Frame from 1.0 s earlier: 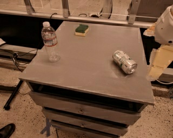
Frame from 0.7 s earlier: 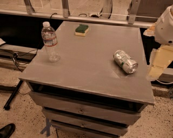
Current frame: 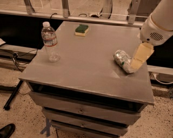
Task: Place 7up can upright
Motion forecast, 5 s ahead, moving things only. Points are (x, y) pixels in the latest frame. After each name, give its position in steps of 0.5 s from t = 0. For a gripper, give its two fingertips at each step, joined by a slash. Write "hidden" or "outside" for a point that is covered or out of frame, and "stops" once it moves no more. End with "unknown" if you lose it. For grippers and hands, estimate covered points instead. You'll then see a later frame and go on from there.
silver and green 7up can: (126, 62) (125, 62) (126, 62) (125, 60) (125, 58) (123, 55) (118, 52) (115, 50) (117, 49) (116, 50) (115, 53)
robot gripper with yellow fingers: (131, 70)/(139, 36) (118, 66)/(132, 40) (109, 65)/(126, 44) (111, 60)/(126, 45) (112, 56)/(125, 46) (112, 52)/(122, 46) (107, 47)/(116, 41) (106, 43)/(113, 37) (110, 42)/(117, 35) (110, 46)/(116, 36) (110, 52)/(114, 39)

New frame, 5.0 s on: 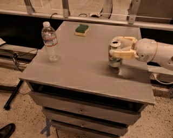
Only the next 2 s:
silver and green 7up can: (115, 53) (117, 56) stops
robot gripper with yellow fingers: (110, 52)/(114, 39) (112, 56)/(116, 43) (114, 58)/(118, 44) (123, 64)/(130, 37) (143, 62)/(150, 28)

